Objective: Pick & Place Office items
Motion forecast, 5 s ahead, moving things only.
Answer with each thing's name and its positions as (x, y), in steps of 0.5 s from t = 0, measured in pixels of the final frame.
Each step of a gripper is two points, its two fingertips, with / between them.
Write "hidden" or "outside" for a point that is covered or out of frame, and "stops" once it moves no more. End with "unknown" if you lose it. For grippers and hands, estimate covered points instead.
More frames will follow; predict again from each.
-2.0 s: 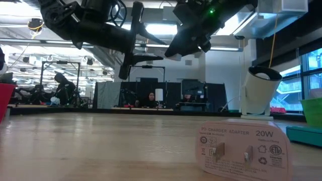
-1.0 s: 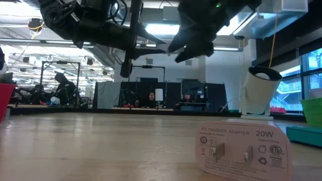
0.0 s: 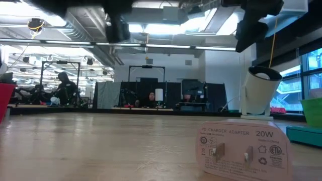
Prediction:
small white flat item: hidden (62, 33) (4, 55) (1, 68) hidden hidden hidden hidden hidden hidden hidden
teal rectangular box: (307, 136) (307, 136) (307, 136) (307, 136) (307, 136) (307, 136) (307, 136) (304, 135) (292, 134) (280, 132) (275, 132)
robot's left gripper: outside (32, 26)/(32, 20) outside outside outside outside/(17, 49) (49, 52)/(62, 43) (54, 56)/(64, 50) (53, 56)/(63, 50) (56, 54)/(66, 47) (57, 53)/(67, 46)
robot's right gripper: (242, 32)/(237, 52) (241, 33)/(236, 51) (234, 37)/(231, 51) (232, 37)/(230, 51) (231, 38)/(229, 50) (242, 35)/(251, 56) (291, 80)/(315, 95) (305, 131)/outside (275, 131)/(295, 136) (245, 113)/(263, 118) (238, 115)/(259, 121)

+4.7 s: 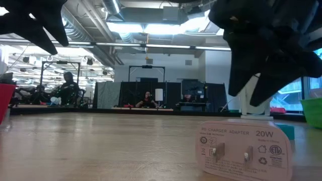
teal rectangular box: (276, 132) (274, 132) (274, 131) (276, 129) hidden hidden hidden hidden (181, 5) (167, 5) (143, 5)
robot's left gripper: (56, 54)/(67, 46) (57, 53)/(67, 46) (58, 53)/(68, 46) (61, 52)/(71, 44) (91, 29)/(100, 18) (112, 7)/outside outside (171, 2)/outside (176, 4)/outside (178, 3)/outside (177, 5)/outside
robot's right gripper: (233, 96)/(253, 105) (241, 127)/(263, 131) (241, 128)/(258, 130) (238, 115)/(250, 118) (179, 2)/(188, 13) outside outside outside (173, 5)/(176, 8) (173, 5)/(177, 7) (189, 2)/(190, 12)

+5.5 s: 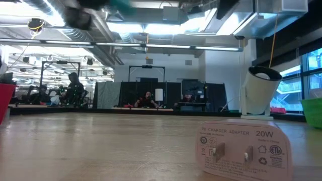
pink charger adapter: (243, 150) (243, 150) (243, 150) (243, 150) (243, 150) (243, 150) (243, 150) (243, 150) (243, 150) (240, 150) (203, 114)
robot's left gripper: (124, 3)/outside outside outside outside outside outside (37, 27)/(51, 15) (43, 21)/outside (52, 20)/outside (65, 26)/(82, 7) (74, 30)/(91, 14)
robot's right gripper: (222, 9)/(219, 20) (212, 9)/(211, 17) (205, 8)/(206, 17) (203, 7)/(205, 16) (204, 4)/(206, 16) outside/(210, 11) (240, 1)/(213, 29) outside/(208, 4) (310, 99)/(202, 97) (305, 172)/(205, 149) (241, 153)/(198, 144)

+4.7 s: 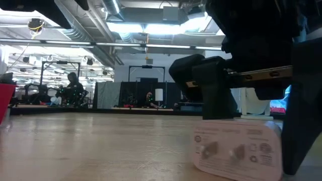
pink charger adapter: (237, 149) (180, 91) hidden hidden hidden (261, 44) hidden hidden hidden hidden hidden
robot's left gripper: (70, 28)/(87, 11) (74, 30)/(91, 14) (91, 26)/(106, 10) (106, 31)/(121, 19) (110, 43)/(124, 36) (125, 42)/(137, 36) (133, 40)/(144, 32) (135, 38)/(146, 30) stops
robot's right gripper: (285, 166)/(213, 151) (198, 104)/(180, 107) outside/(177, 7) outside outside/(203, 1) (302, 60)/(304, 64) outside outside outside outside outside

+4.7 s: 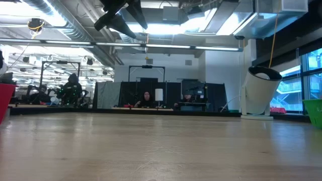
robot's left gripper: (136, 37)/(147, 29) (136, 37)/(147, 29) (136, 37)/(147, 29) (136, 37)/(147, 29) (136, 37)/(147, 29) (138, 30)/(148, 20) outside outside outside (101, 6)/outside (96, 25)/(96, 10)
robot's right gripper: outside outside outside outside outside outside outside/(298, 2) outside outside/(278, 8) outside/(270, 22) (277, 4)/(265, 27)

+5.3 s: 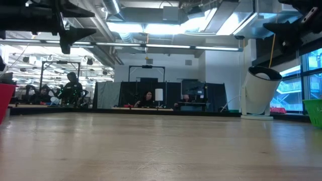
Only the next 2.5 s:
robot's left gripper: (97, 30)/(95, 15) (96, 40)/(94, 26) (94, 44)/(96, 34) stops
robot's right gripper: (280, 1)/(264, 25) (277, 6)/(260, 29) (259, 29)/(251, 47) (256, 34)/(251, 50) stops

